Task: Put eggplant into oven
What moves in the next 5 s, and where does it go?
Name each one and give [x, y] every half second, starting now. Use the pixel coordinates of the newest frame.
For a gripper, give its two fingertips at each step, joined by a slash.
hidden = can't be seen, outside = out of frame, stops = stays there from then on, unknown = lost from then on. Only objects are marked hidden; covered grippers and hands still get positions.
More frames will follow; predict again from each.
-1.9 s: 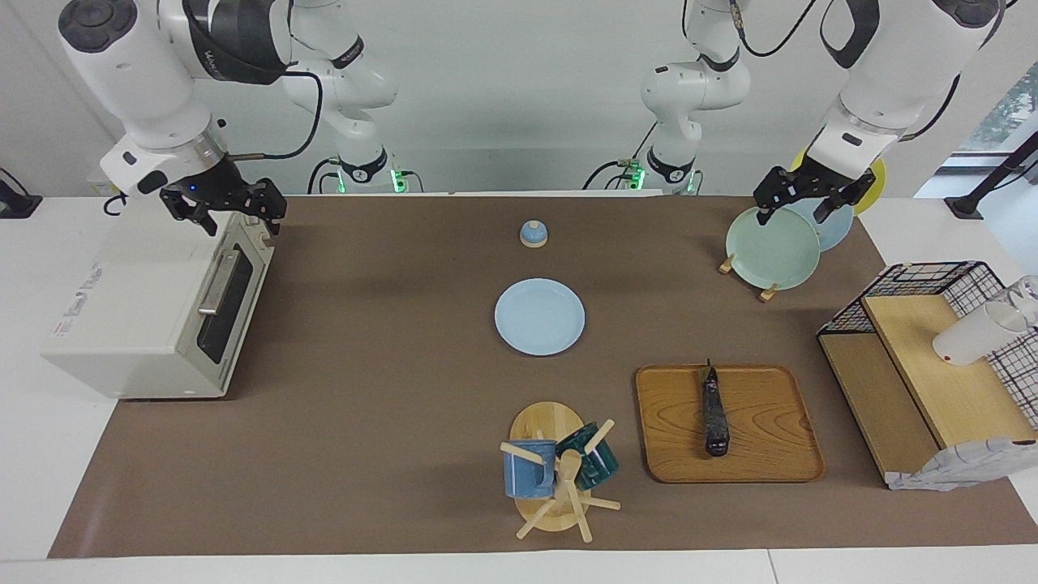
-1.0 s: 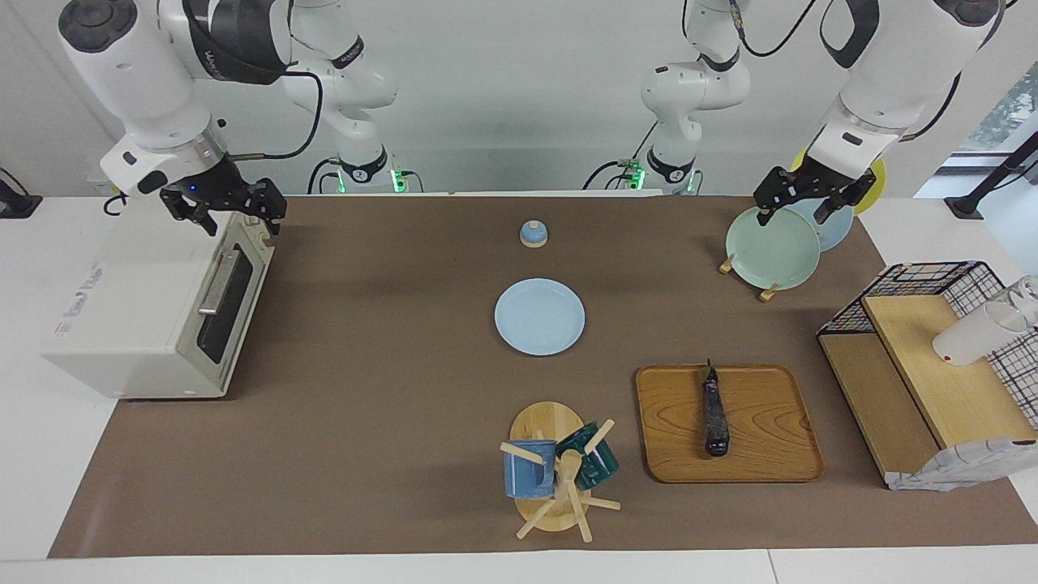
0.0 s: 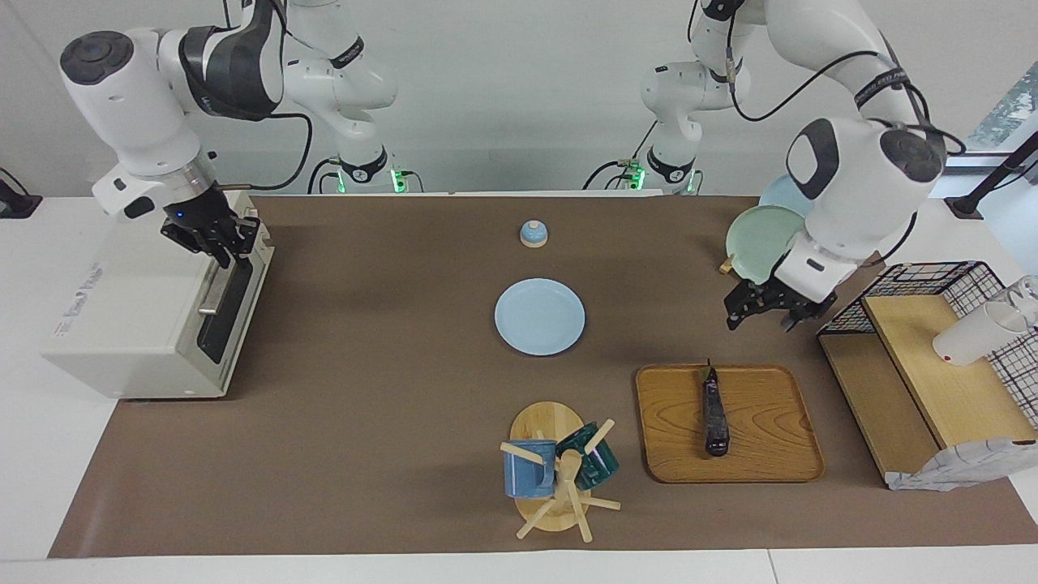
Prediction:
dark purple eggplant: [715, 414] [715, 414] [715, 414] [715, 414] [715, 414] [711, 414] [710, 414] [634, 326] [547, 287] [538, 289] [542, 298]
oven door with glass window: [230, 305] [230, 305] [230, 305] [230, 305] [231, 305] [253, 311] [264, 315] [281, 327] stops
robot's left gripper: [735, 328]/[785, 329] [690, 387]/[735, 389] [698, 402]/[745, 408] [693, 405]/[740, 411] [693, 405]/[736, 411] [703, 409]/[722, 411] [712, 379]/[727, 380] [617, 309]/[633, 310] [535, 285]/[549, 286] [529, 289]/[542, 289] [531, 299]/[551, 299]
robot's right gripper: [225, 265]/[243, 265] [225, 275]/[226, 275] [225, 283]/[226, 283] [219, 283]/[220, 283] [221, 289]/[222, 289] [291, 326]/[291, 326] [323, 358]/[323, 358] [342, 356]/[342, 356] [351, 350]/[378, 351] [343, 345]/[384, 348] [352, 343]/[400, 344]

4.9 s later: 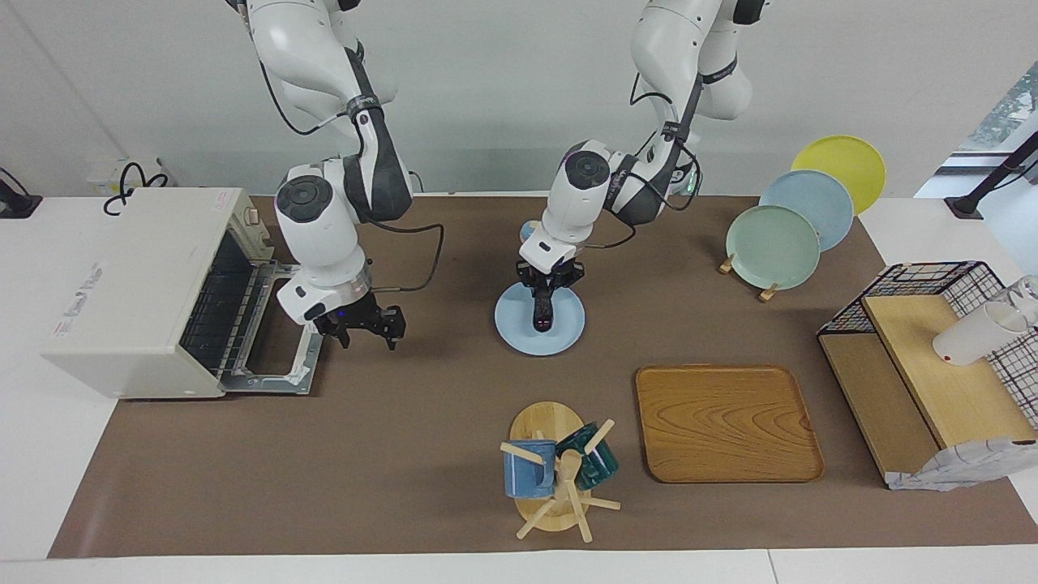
dark purple eggplant: [542, 297] [542, 302] [542, 302] [542, 302] [542, 302] [543, 302] [534, 303] [470, 302] [392, 308] [286, 302] [251, 302]
light blue plate: [540, 316] [540, 316] [540, 316] [540, 316] [540, 316] [542, 316] [532, 318] [465, 318] [388, 323] [280, 311] [245, 310]
robot's left gripper: [532, 298]/[548, 298] [574, 287]/[618, 286] [716, 264]/[765, 266] [741, 226]/[791, 227] [742, 219]/[793, 218] [762, 220]/[817, 219] [756, 230]/[810, 228] [762, 228]/[816, 226] [767, 230]/[820, 227] stops
robot's right gripper: [351, 344]/[397, 345] [358, 342]/[407, 343] [484, 319]/[533, 321] [551, 315]/[597, 315] [566, 324]/[607, 323] [573, 323]/[599, 322] [578, 323]/[580, 323] [505, 325]/[506, 325] [389, 335]/[390, 335] [322, 318]/[323, 319] [294, 314]/[295, 314]

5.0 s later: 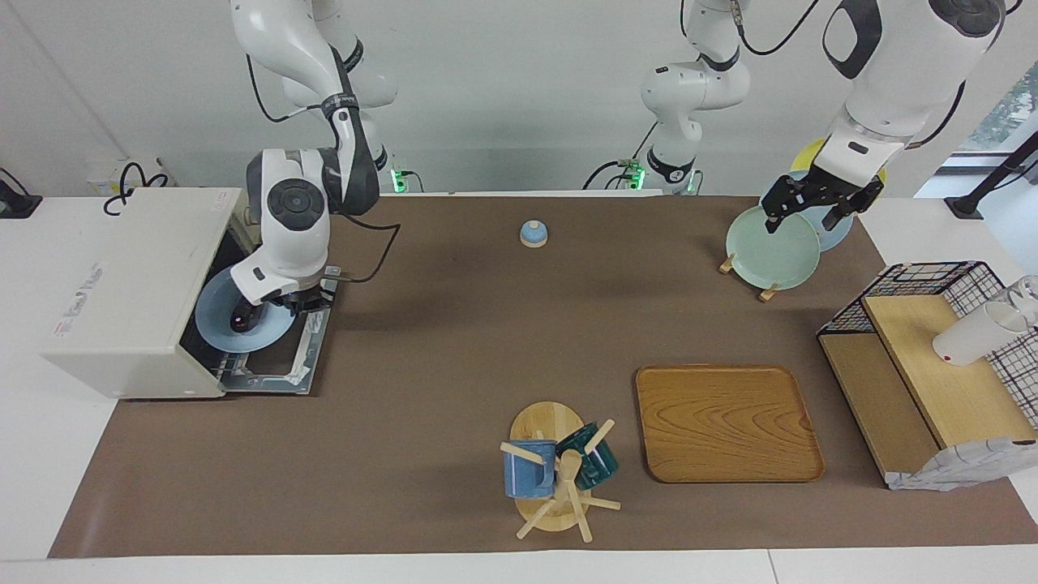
dark purple eggplant: [251, 302] [230, 304] [224, 304] [230, 301] [235, 298] [235, 298] [235, 298] [235, 298] [235, 298] hidden hidden
light blue plate: [245, 310] [227, 315] [222, 314] [226, 313] [229, 313] [229, 313] [229, 313] [229, 313] [224, 313] [206, 311] [193, 310]
oven door with glass window: [284, 328] [284, 328] [284, 328] [284, 328] [284, 328] [284, 328] [284, 328] [284, 328] [276, 323] [253, 312] [235, 306]
robot's right gripper: [294, 314]/[295, 314] [273, 317]/[274, 317] [268, 315]/[269, 315] [260, 312]/[280, 314] [312, 314]/[327, 315] [346, 332]/[347, 332] [344, 335]/[344, 335] [331, 335]/[331, 335] [325, 331]/[325, 331] [286, 306]/[287, 306] [221, 287]/[222, 287]

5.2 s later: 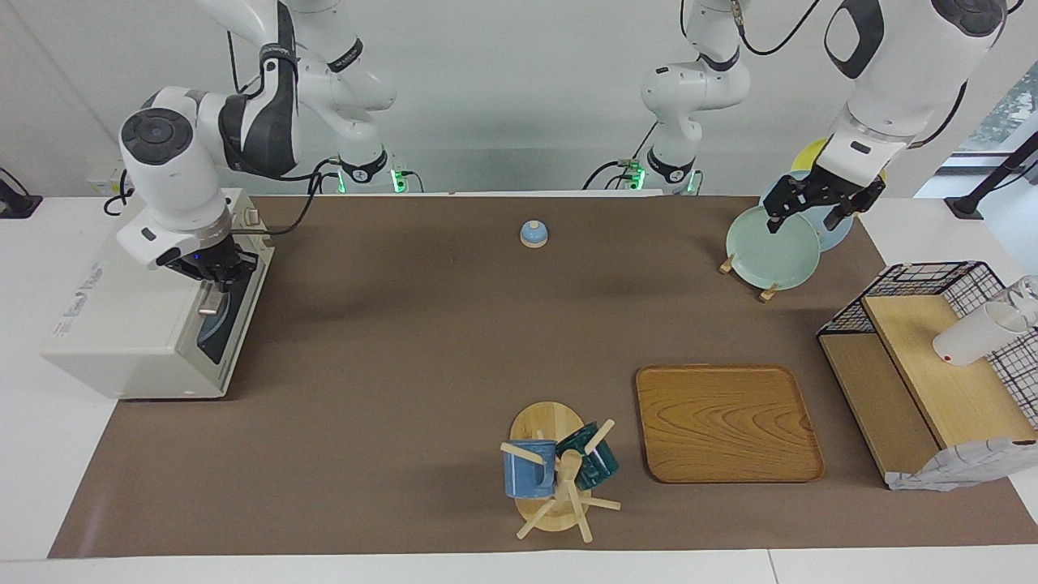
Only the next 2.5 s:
robot's right gripper: [223, 287]/[223, 287] [224, 279]/[230, 280] [223, 264]/[254, 264] [206, 249]/[265, 248] [206, 245]/[265, 245] [200, 233]/[259, 235]

